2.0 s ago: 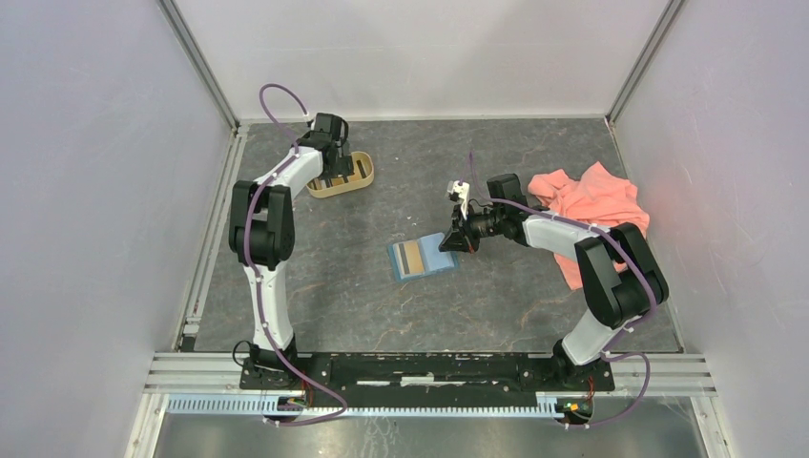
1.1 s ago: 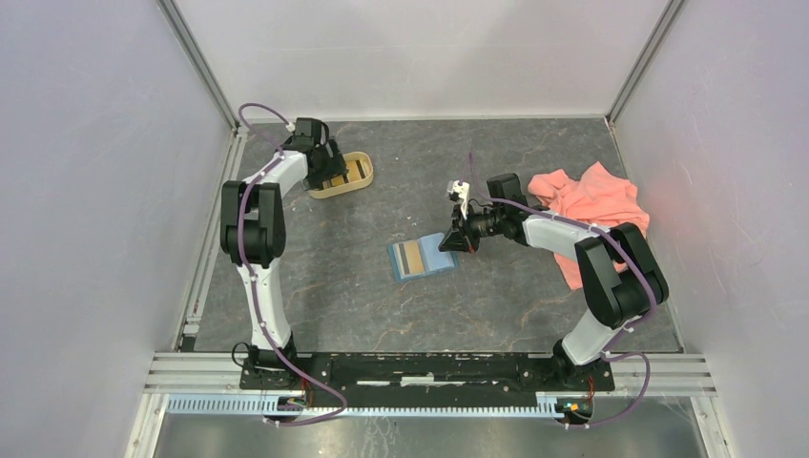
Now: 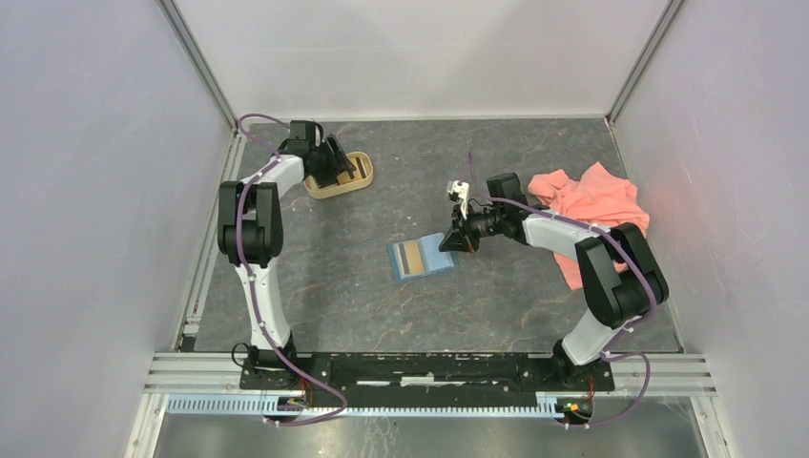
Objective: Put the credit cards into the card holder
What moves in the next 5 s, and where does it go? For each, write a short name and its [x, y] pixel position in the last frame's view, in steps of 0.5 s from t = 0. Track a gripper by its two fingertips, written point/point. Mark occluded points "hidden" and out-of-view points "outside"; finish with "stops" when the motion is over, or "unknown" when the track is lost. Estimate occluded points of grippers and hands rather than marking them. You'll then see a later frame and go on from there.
gold credit card: [345, 172] [345, 172] [345, 172] [343, 172] [373, 173] [417, 214] [403, 196] [348, 164] [342, 173] stops
robot's left gripper: [340, 180]/[355, 169] [339, 182]/[353, 173] [331, 174]/[344, 164] [328, 180]/[339, 170] [368, 181]/[379, 180] [410, 223]/[423, 228] [400, 210]/[413, 212] [336, 162]/[350, 156] [340, 168]/[354, 162] [345, 172]/[363, 164] [336, 172]/[357, 164]
robot's right gripper: [439, 248]/[439, 248] [439, 248]/[439, 248] [439, 248]/[439, 248] [439, 248]/[439, 248] [444, 232]/[444, 229] [449, 220]/[450, 216] [445, 222]/[447, 218] [428, 203]/[429, 198] [414, 198]/[416, 193] stops

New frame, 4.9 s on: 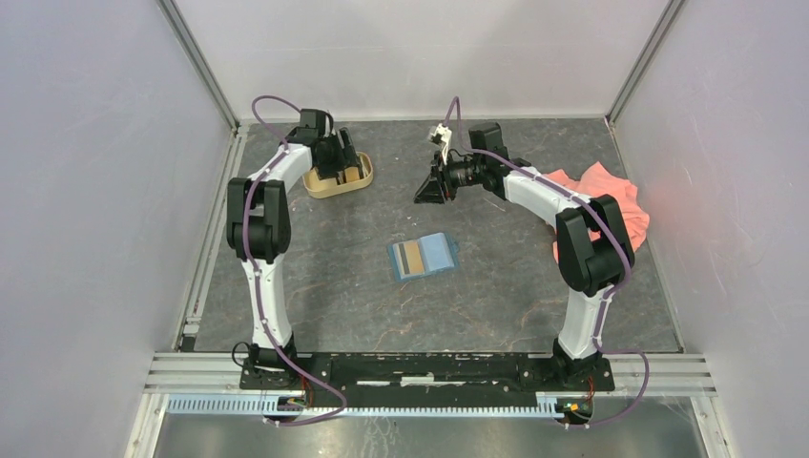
tan oval tray: [339, 175] [339, 175] [339, 175] [339, 177] [340, 190] [347, 227] [360, 248] [362, 247] [363, 247] stops
gold credit card: [344, 173] [344, 173] hidden hidden hidden hidden hidden [364, 243] [366, 243] [369, 245] [372, 247]
robot's left gripper: [340, 174]/[360, 166] [328, 161]/[345, 156] [337, 168]/[357, 177] [337, 182]/[350, 190] [345, 198]/[347, 200] [364, 242]/[366, 244] [363, 239]/[379, 253] [341, 235]/[369, 232] [356, 256]/[374, 240] [351, 255]/[366, 234] [353, 256]/[366, 236]
robot's right gripper: [415, 200]/[416, 195] [410, 198]/[411, 195] [420, 210]/[422, 206] [422, 212]/[424, 207] [423, 213]/[424, 208] [441, 238]/[443, 230] [445, 242]/[446, 234] [403, 203]/[406, 192] [381, 213]/[386, 200] [377, 216]/[381, 208] [387, 220]/[388, 219]

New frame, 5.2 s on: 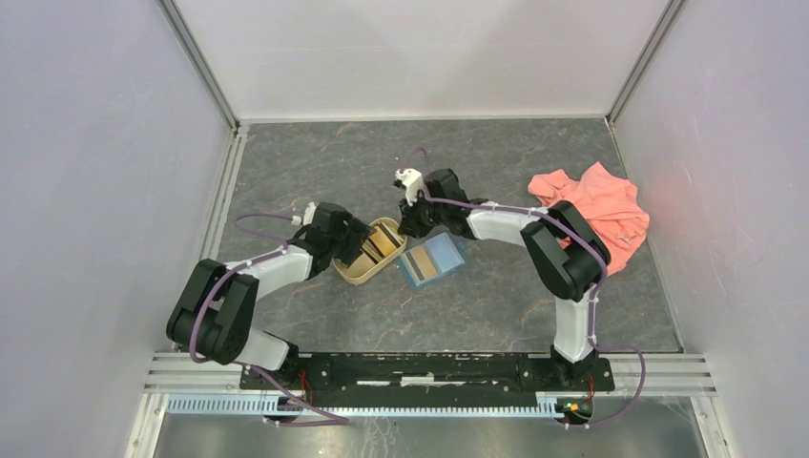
robot's left gripper: [359, 249]/[372, 230] [351, 244]/[371, 230] [371, 239]/[381, 233] [370, 248]/[381, 243] [373, 250]/[382, 246] [378, 252]/[383, 250] [381, 248]/[381, 248] [376, 246]/[376, 246] stops
robot's right gripper: [400, 230]/[401, 229] [400, 233]/[411, 216] [389, 224]/[389, 224] [391, 230]/[391, 230] [390, 238]/[390, 238] [393, 238]/[393, 238] [393, 239]/[393, 239] [387, 239]/[391, 229] [376, 245]/[385, 230] [372, 233]/[388, 224] [371, 236]/[390, 228]

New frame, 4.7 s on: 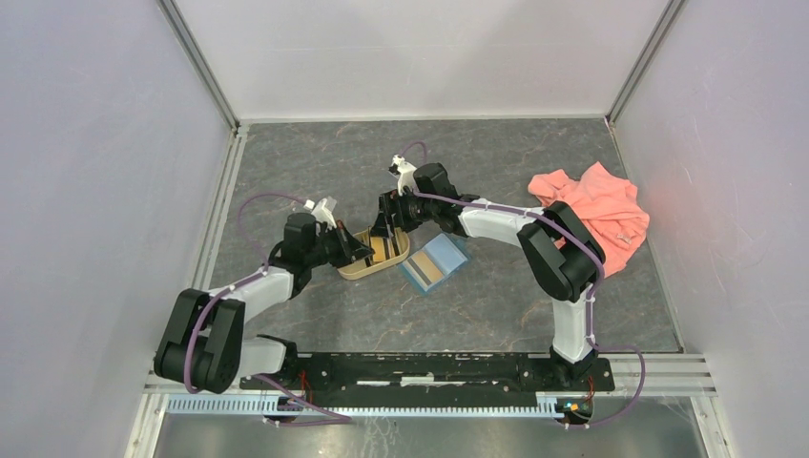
black credit card: hidden [370, 249] [370, 248] [370, 246] [367, 241] [360, 225] [380, 204] [403, 213] [425, 220] [441, 248] [443, 260]
robot's left gripper: [372, 251]/[372, 251] [372, 251]/[372, 251] [372, 251]/[372, 251] [373, 253]/[373, 253] [362, 248]/[362, 248] [356, 234]/[356, 234] [373, 212]/[373, 212] [396, 218]/[396, 218] [384, 217]/[396, 218] [386, 267]/[400, 261] [396, 283]/[405, 280]
robot's right gripper: [371, 233]/[390, 224] [371, 237]/[389, 229] [371, 236]/[386, 230] [374, 237]/[388, 230] [373, 237]/[391, 225] [377, 233]/[386, 209] [411, 215]/[414, 197] [409, 208]/[410, 201] [426, 208]/[426, 208] [450, 256]/[450, 256] [448, 255]/[448, 255]

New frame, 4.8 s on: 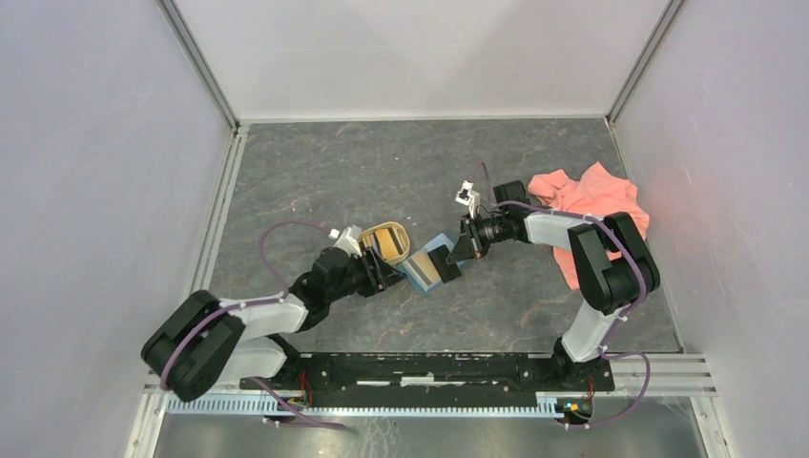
robot's left gripper: [396, 278]/[405, 274] [399, 277]/[406, 274] [402, 270]/[411, 267] [404, 267]/[413, 263] stops

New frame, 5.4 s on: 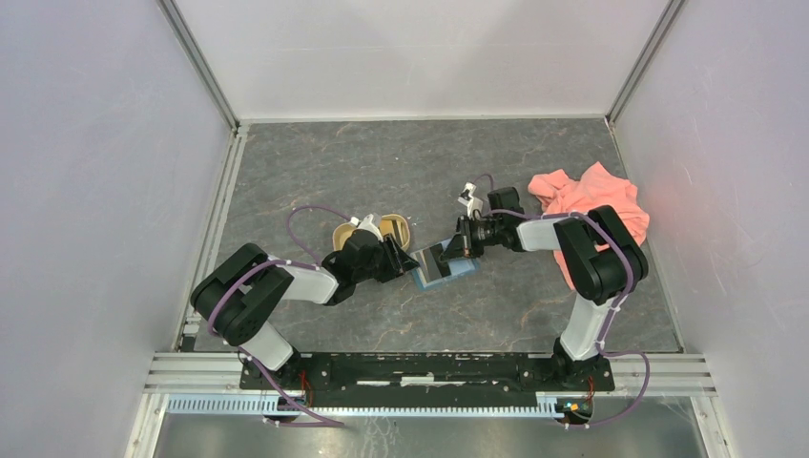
robot's left gripper: [409, 268]/[417, 264] [409, 268]/[418, 265] [410, 268]/[417, 265] [410, 268]/[416, 266] [408, 271]/[415, 269] [396, 257]/[407, 257] [358, 227]/[389, 231] [369, 224]/[389, 219] [375, 225]/[390, 220] stops
robot's right gripper: [440, 259]/[440, 259] [435, 261]/[435, 261] [431, 262]/[433, 262] [431, 260]/[437, 257] [436, 258]/[444, 251] [439, 251]/[442, 240] [445, 218]/[451, 185] [448, 242]/[452, 214] stops

